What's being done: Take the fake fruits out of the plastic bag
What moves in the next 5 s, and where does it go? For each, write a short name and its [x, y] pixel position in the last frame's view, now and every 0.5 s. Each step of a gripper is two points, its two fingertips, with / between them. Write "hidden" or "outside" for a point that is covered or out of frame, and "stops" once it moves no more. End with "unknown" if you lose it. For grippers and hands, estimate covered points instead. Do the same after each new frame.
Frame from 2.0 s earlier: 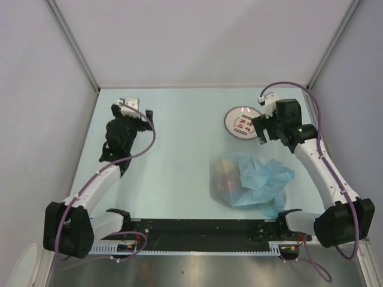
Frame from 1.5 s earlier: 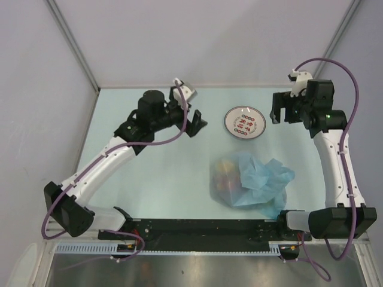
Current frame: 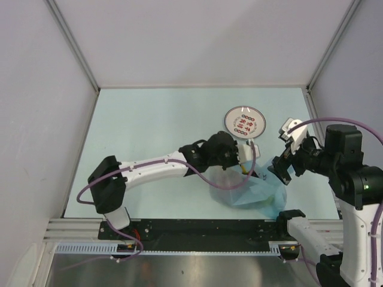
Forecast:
light blue plastic bag: [249, 184] [233, 169] [217, 154] [183, 121] [173, 118] [173, 122] stops
white plate with red characters: [245, 122] [245, 122] [245, 122] [245, 122] [245, 122] [245, 122] [245, 122] [243, 126] [220, 156] [212, 166] [212, 166]
yellow pear: [244, 169] [226, 162] [209, 155] [172, 117] hidden hidden hidden hidden hidden hidden hidden
red berry cluster: hidden hidden hidden [156, 105] hidden hidden [152, 130] [152, 130] [152, 130] [152, 130] hidden
robot's left gripper: [240, 157]/[240, 157] [226, 141]/[226, 141] [178, 107]/[178, 107] [148, 73]/[148, 73] [151, 135]/[151, 135] [144, 116]/[160, 125] [143, 104]/[161, 113] [139, 98]/[157, 108] [129, 103]/[150, 114] [137, 110]/[156, 120] [149, 118]/[164, 127]
robot's right gripper: [268, 166]/[284, 145] [272, 161]/[277, 154] [235, 122]/[235, 122] [204, 66]/[204, 66] [204, 125]/[213, 119] [238, 124]/[249, 115] [241, 142]/[246, 131] [240, 139]/[240, 139] [217, 182]/[217, 182] [218, 189]/[216, 174] [212, 160]/[222, 143]

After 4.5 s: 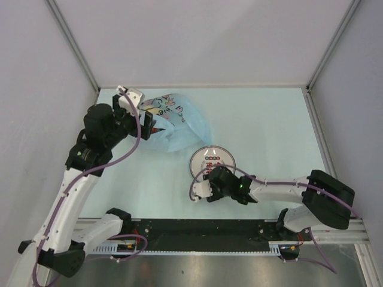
light blue plastic bag: [172, 124] [172, 124] [172, 124] [174, 119] [192, 110] [210, 117] [214, 121] [209, 125] [205, 128] [204, 126] [203, 124]
red berry cluster: [152, 130] hidden hidden hidden hidden [193, 132] [193, 132] [193, 132] [192, 131] [189, 128] [190, 124]
robot's left gripper: [136, 110]/[155, 120] [149, 118]/[164, 127] [155, 129]/[170, 135] [168, 118]/[168, 118] [184, 76]/[184, 76] [191, 129]/[191, 129] [186, 127]/[186, 127] [180, 135]/[180, 135] [175, 132]/[175, 132] [176, 121]/[176, 121] [181, 117]/[181, 117]
robot's right gripper: [218, 188]/[215, 176] [214, 163]/[224, 146] [200, 146]/[212, 134] [208, 116]/[208, 116] [245, 86]/[245, 86] [254, 110]/[269, 106] [209, 130]/[213, 127] [201, 143]/[205, 140] [193, 127]/[201, 122] [193, 122]/[201, 116] [195, 119]/[204, 110]

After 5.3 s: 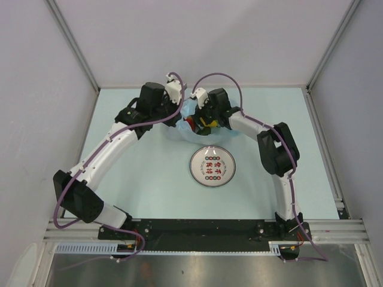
yellow pear: [210, 123] [212, 126] [213, 119] hidden hidden hidden hidden [226, 170] stops
robot's left gripper: [181, 117]/[181, 117] [179, 115]/[179, 115] [179, 114]/[179, 114] [181, 114]/[181, 114] [180, 118]/[180, 118] [180, 119]/[180, 119] [180, 117]/[180, 117] [176, 119]/[176, 119] [163, 129]/[165, 130] [161, 127]/[177, 135] [180, 119]/[180, 119]
robot's right gripper: [195, 123]/[204, 113] [201, 125]/[207, 118] [197, 116]/[204, 108] [202, 124]/[209, 114] [212, 169]/[216, 158] [215, 166]/[220, 156] [213, 164]/[219, 149] [206, 141]/[215, 126] [192, 139]/[194, 136] [177, 134]/[181, 129] [194, 129]/[202, 122]

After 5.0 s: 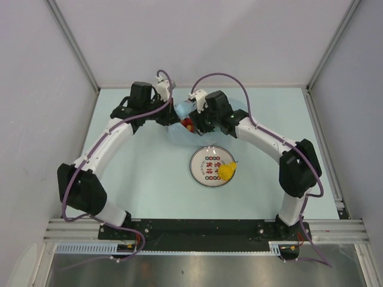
light blue plastic bag: [205, 123] [194, 119] [189, 126] [188, 126] [193, 123] [196, 127] [194, 132] [193, 131] [195, 127] [198, 127] [200, 127]
green apple: hidden hidden [210, 117] [214, 116] [212, 117] [215, 121] [208, 127] hidden hidden hidden hidden
red berry cluster: [188, 125] [176, 132] [176, 134] [175, 133] [180, 134] [187, 142] [187, 155] [186, 150] [189, 150] [193, 150] [195, 152]
robot's left gripper: [180, 119]/[180, 119] [162, 138]/[162, 138] [162, 144]/[162, 144] [162, 138]/[162, 138] [164, 135]/[164, 136] [165, 134]/[165, 135] [158, 143]/[160, 144] [162, 138]/[163, 138] [166, 122]/[174, 126] [174, 132]/[185, 145] [188, 138]/[195, 153]
robot's right gripper: [194, 129]/[202, 122] [182, 138]/[193, 128] [177, 135]/[189, 123] [183, 133]/[187, 127] [182, 119]/[187, 112] [186, 134]/[190, 127] [179, 144]/[186, 132] [205, 126]/[210, 120] [206, 117]/[218, 106] [209, 117]/[217, 109] [205, 109]/[215, 100]

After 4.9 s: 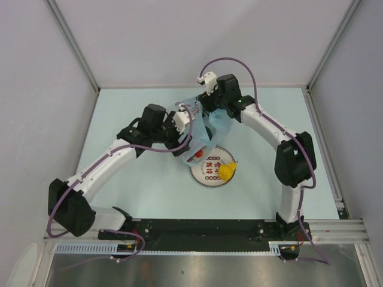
light blue plastic bag: [200, 128] [199, 126] [209, 124] [207, 124] [209, 124] [209, 123] [209, 123] [209, 122] [208, 117] [206, 112] [203, 111]
green apple: hidden [211, 117] [214, 114] [215, 141] [215, 170] hidden [207, 160] [204, 162] [204, 165] [206, 167] [211, 164]
red berry cluster: [195, 152] hidden [198, 139] [199, 140] [200, 140] [199, 136] [197, 136] [196, 135] [193, 129] [188, 121] [190, 118]
dark green avocado: [207, 132] hidden [209, 132] [210, 126] [209, 125] [209, 124] [209, 124] [209, 124] [209, 123] [208, 121] hidden
robot's left gripper: [180, 134]/[190, 148] [195, 141]/[199, 153] [192, 135]/[192, 135] [190, 131]/[190, 131] [190, 131]/[190, 131] [188, 127]/[188, 127] [183, 126]/[183, 126] [181, 125]/[181, 125] [179, 123]/[179, 123] [173, 117]/[173, 117] [172, 119]/[172, 119]
robot's right gripper: [205, 109]/[216, 100] [207, 115]/[217, 107] [210, 114]/[221, 104] [212, 144]/[221, 131] [213, 180]/[217, 163] [215, 161]/[221, 146] [203, 162]/[212, 150] [199, 164]/[209, 153] [196, 174]/[207, 159] [187, 161]/[198, 148] [195, 165]/[208, 152]

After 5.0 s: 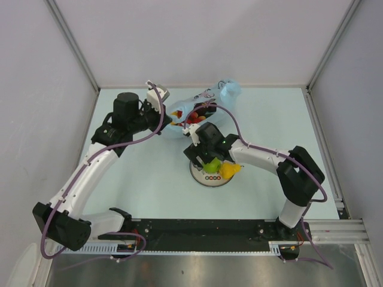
light blue plastic bag: [203, 111] [201, 110] [200, 110] [200, 111] [199, 111] [198, 116] [197, 116] [197, 115] [197, 115] [198, 116] [196, 109]
green apple: [211, 164] [212, 163] [212, 162] [210, 161] [206, 157] [207, 154] [208, 156] [213, 153] [212, 155] [216, 154] [218, 155]
red berry cluster: [190, 118] [189, 118] [188, 118] [186, 119] [183, 122] [191, 117] [193, 116] [192, 116] [191, 118] [191, 117] [181, 112]
robot's right gripper: [195, 165]/[208, 152] [200, 165]/[212, 151] [202, 162]/[214, 147] [205, 162]/[219, 149] [203, 159]/[213, 151] [204, 154]/[212, 151] [203, 158]/[214, 154] [209, 152]/[219, 148] [207, 153]/[214, 151] [209, 152]/[219, 148] [204, 141]/[212, 129]

